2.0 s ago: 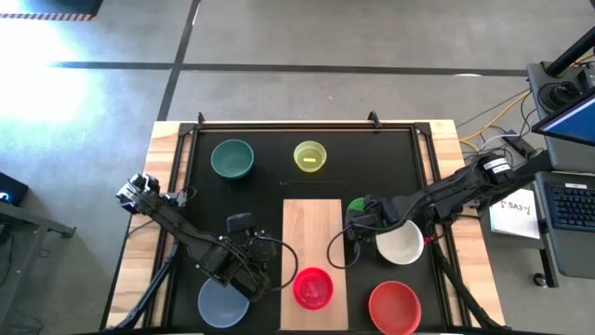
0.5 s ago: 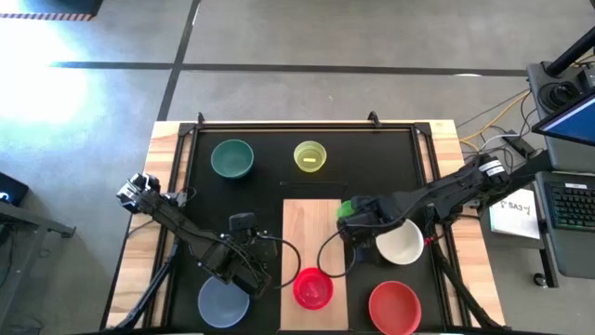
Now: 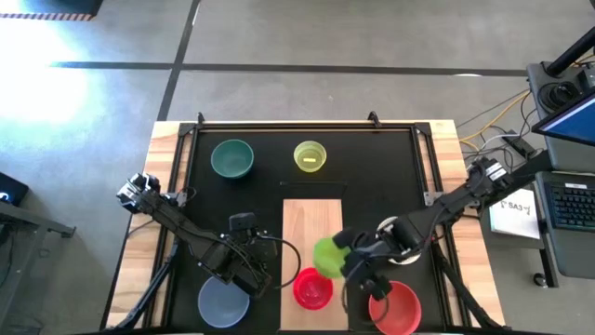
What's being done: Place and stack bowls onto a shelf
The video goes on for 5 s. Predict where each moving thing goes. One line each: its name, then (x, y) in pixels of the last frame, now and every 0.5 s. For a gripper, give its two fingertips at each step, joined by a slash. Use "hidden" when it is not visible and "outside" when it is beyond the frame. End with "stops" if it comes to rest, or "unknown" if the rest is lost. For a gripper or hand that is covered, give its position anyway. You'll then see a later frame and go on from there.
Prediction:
translucent green bowl: (332, 258) (315, 275) (314, 277) (314, 280) stops
left gripper: (267, 282)/(254, 292) (267, 282)/(254, 292) (267, 282)/(254, 292) (268, 283)/(255, 293) (270, 283)/(257, 293) (279, 225)/(267, 236) (289, 154)/(279, 167) (307, 155)/(295, 169) (311, 157)/(300, 171) (311, 163)/(306, 169) (307, 168)/(303, 172)
right gripper: (343, 262)/(346, 267) (328, 279)/(331, 285) (328, 280)/(331, 286) (328, 275)/(334, 285) (330, 265)/(340, 279) (343, 227)/(350, 245) (354, 191)/(357, 210) (362, 193)/(364, 212) (375, 193)/(377, 212) (381, 191)/(383, 210) (381, 191)/(383, 210)

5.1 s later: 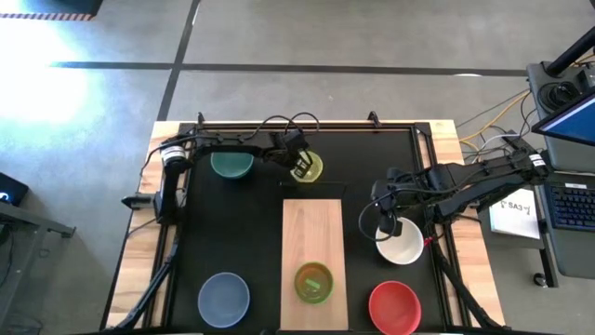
translucent yellow bowl: (306, 167) (304, 166) (289, 154) (290, 128) (310, 138) (322, 135) (332, 131) (339, 131) (342, 135) (349, 141) (356, 151)
left gripper: (306, 168)/(302, 172) (302, 167)/(299, 170) (288, 154)/(285, 158) (288, 131)/(285, 135) (299, 137)/(297, 142) (308, 134)/(307, 139) (318, 129)/(318, 135) (324, 126)/(324, 134) (329, 126)/(326, 138) (336, 134)/(326, 156) (322, 145)/(317, 168)
right gripper: (381, 191)/(383, 210) (381, 191)/(383, 210) (381, 191)/(383, 210) (381, 191)/(383, 210) (362, 174)/(366, 189) (360, 155)/(359, 168) (358, 135)/(351, 146) (357, 128)/(350, 137) (356, 133)/(354, 138) (359, 139)/(356, 144) (366, 148)/(363, 154)

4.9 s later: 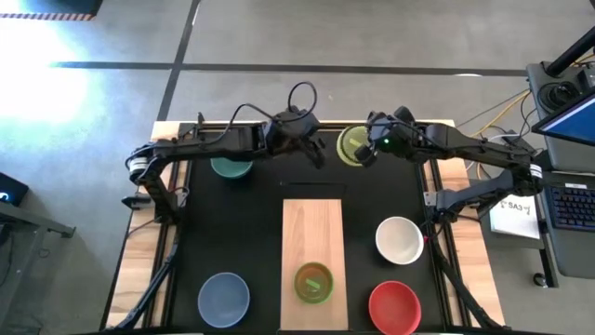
translucent yellow bowl: (357, 145) (352, 190) (340, 252) (331, 273) (322, 293) (317, 303) (318, 307) stops
left gripper: (324, 143)/(320, 167) (305, 157)/(298, 175) (284, 163)/(280, 182) (277, 170)/(277, 188) (269, 177)/(274, 193) (266, 180)/(273, 195) (266, 180)/(273, 195) (257, 181)/(262, 198) (252, 183)/(258, 200) stops
right gripper: (366, 144)/(363, 150) (363, 176)/(360, 181) (349, 236)/(351, 242) (338, 256)/(341, 261) (327, 276)/(331, 280) (321, 284)/(328, 288) (321, 285)/(334, 291) (342, 265)/(354, 273) (365, 249)/(376, 262) (381, 245)/(385, 252) (382, 241)/(385, 246)

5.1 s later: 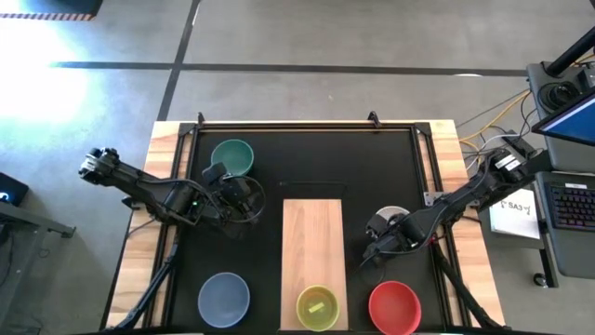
white bowl: (395, 230) (353, 228) (327, 233) (319, 232) (316, 227) (313, 221) stops
teal bowl: (232, 159) (232, 159) (232, 159) (232, 159) (232, 159) (232, 159) (232, 159) (232, 159) (234, 156) (228, 152) (244, 161)
left gripper: (251, 183)/(257, 200) (251, 183)/(257, 200) (251, 183)/(257, 200) (251, 183)/(257, 200) (251, 184)/(257, 200) (252, 184)/(257, 201) (246, 173)/(248, 191) (237, 167)/(238, 184) (239, 168)/(240, 178) (233, 166)/(234, 172) (244, 177)/(245, 183)
right gripper: (382, 240)/(385, 246) (357, 242)/(360, 247) (339, 248)/(341, 253) (329, 247)/(331, 253) (322, 242)/(326, 250) (316, 236)/(322, 248) (327, 233)/(332, 247) (329, 232)/(335, 246) (330, 231)/(335, 245) (332, 230)/(338, 244) (337, 227)/(342, 241)

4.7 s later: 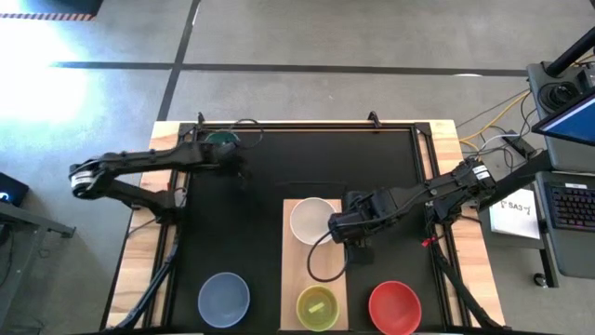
teal bowl: (221, 150) (265, 171) (287, 197) (298, 208) (304, 212) (309, 216) (314, 220) stops
large red bowl: (394, 308) (394, 308) (394, 308) (394, 308) (394, 308) (394, 308) (394, 308) (394, 308) (395, 307) (396, 306) (385, 297)
left gripper: (227, 164)/(228, 170) (259, 188)/(260, 194) (280, 218)/(281, 224) (293, 232)/(294, 237) (298, 231)/(299, 238) (301, 228)/(301, 237) (304, 225)/(304, 236) (297, 224)/(297, 236) (297, 223)/(297, 235) stops
right gripper: (334, 229)/(339, 243) (339, 225)/(345, 240) (340, 224)/(346, 239) (340, 224)/(346, 238) (342, 224)/(347, 239) (344, 226)/(349, 241) (346, 227)/(351, 242) (372, 271)/(383, 281) (380, 283)/(389, 291) (386, 291)/(391, 297) (386, 281)/(391, 286)

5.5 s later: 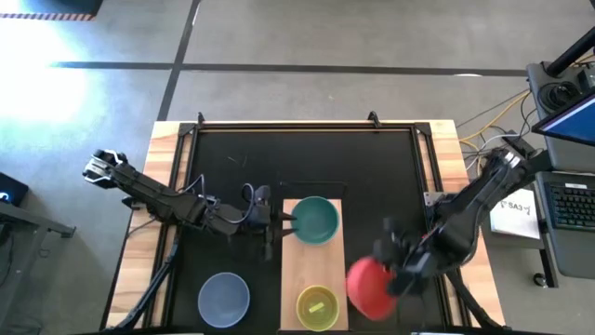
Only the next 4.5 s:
large red bowl: (374, 288) (355, 170) (339, 127) (316, 114) (298, 111) (293, 118) (294, 127) (297, 138) (305, 154) (311, 157)
left gripper: (297, 218)/(298, 230) (290, 168)/(292, 182) (281, 135)/(284, 156) (276, 114)/(282, 131) (273, 104)/(279, 117) (273, 105)/(277, 116) (276, 112)/(278, 120) (280, 121)/(280, 126) (291, 135)/(290, 141) (297, 140)/(295, 146)
right gripper: (386, 271)/(390, 275) (376, 174)/(378, 179) (359, 137)/(360, 143) (332, 126)/(333, 132) (312, 123)/(312, 129) (305, 127)/(306, 133) (305, 133)/(305, 139) (307, 141)/(308, 146) (321, 152)/(323, 158) (327, 155)/(331, 163)

